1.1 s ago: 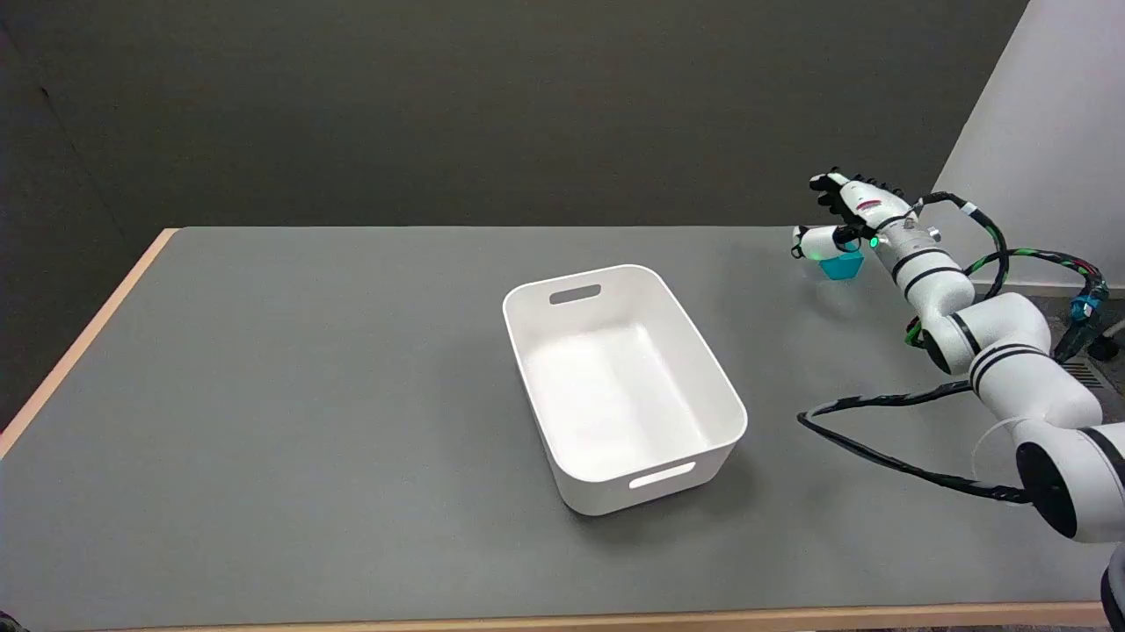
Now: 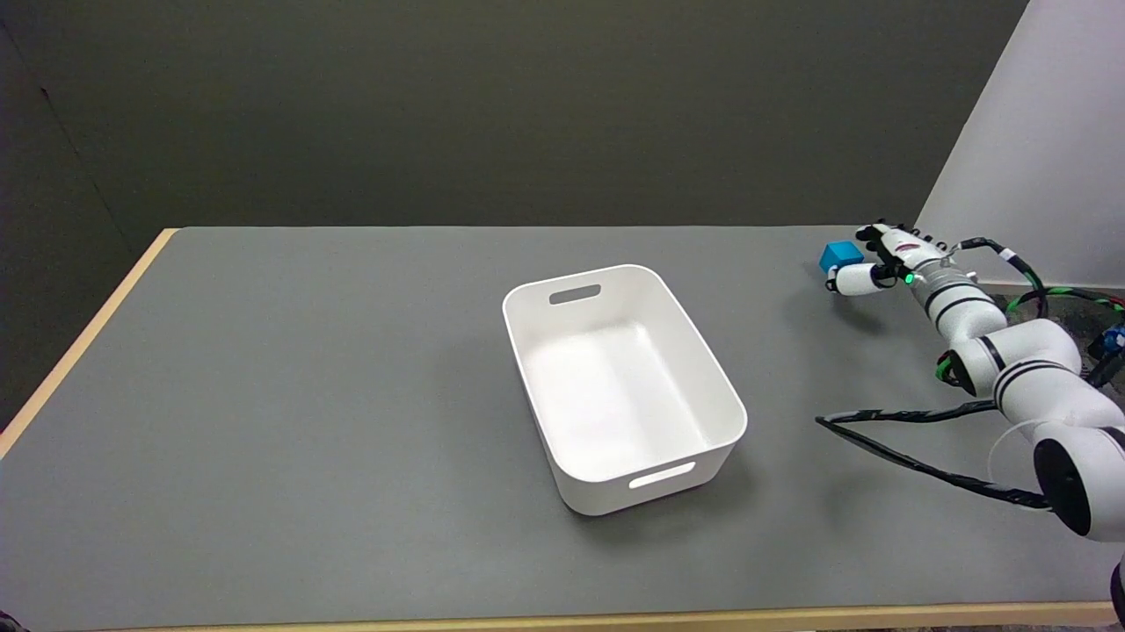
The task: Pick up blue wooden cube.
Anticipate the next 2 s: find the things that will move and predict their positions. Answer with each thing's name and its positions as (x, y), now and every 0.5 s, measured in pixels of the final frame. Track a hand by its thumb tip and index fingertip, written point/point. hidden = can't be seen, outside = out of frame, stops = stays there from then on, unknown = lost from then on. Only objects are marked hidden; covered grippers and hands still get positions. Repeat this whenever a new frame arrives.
blue wooden cube: (842, 262) (831, 264) (821, 266) (811, 262) (806, 249)
five-fingered robot hand: (830, 283)/(858, 235) (823, 288)/(841, 242) (817, 290)/(827, 247) (813, 282)/(820, 245) (808, 270)/(815, 231)

